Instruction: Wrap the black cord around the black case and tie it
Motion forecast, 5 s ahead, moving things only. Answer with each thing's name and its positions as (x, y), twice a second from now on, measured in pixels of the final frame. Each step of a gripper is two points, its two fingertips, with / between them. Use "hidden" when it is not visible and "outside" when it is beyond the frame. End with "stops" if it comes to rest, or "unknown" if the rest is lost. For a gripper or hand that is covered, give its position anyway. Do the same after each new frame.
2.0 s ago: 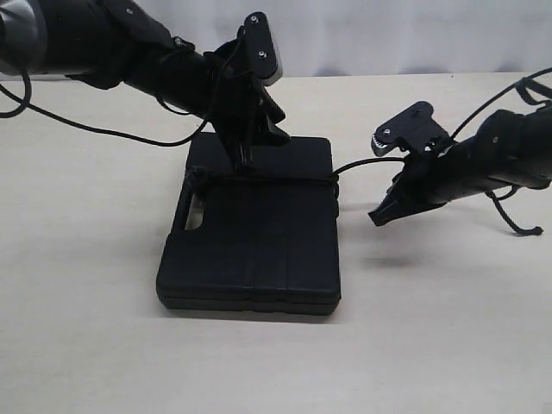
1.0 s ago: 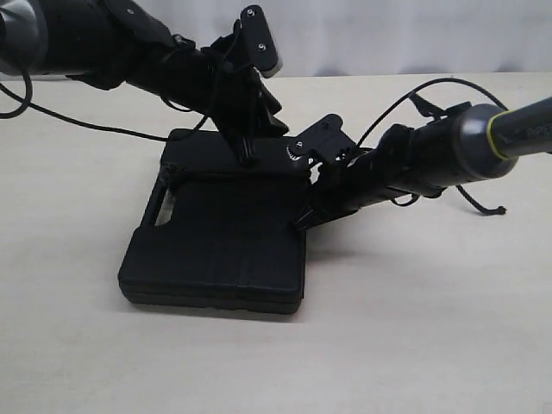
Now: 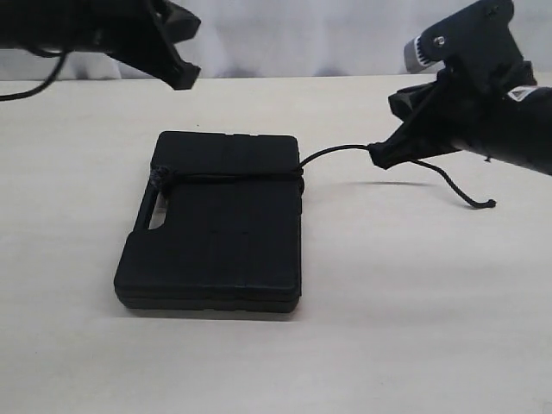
robot's left gripper: (196, 25)/(196, 25) (19, 31)/(19, 31) outside outside outside outside outside outside outside outside outside
robot's right gripper: (392, 106)/(395, 104) (421, 75)/(425, 73) (488, 96)/(493, 94) outside outside stops

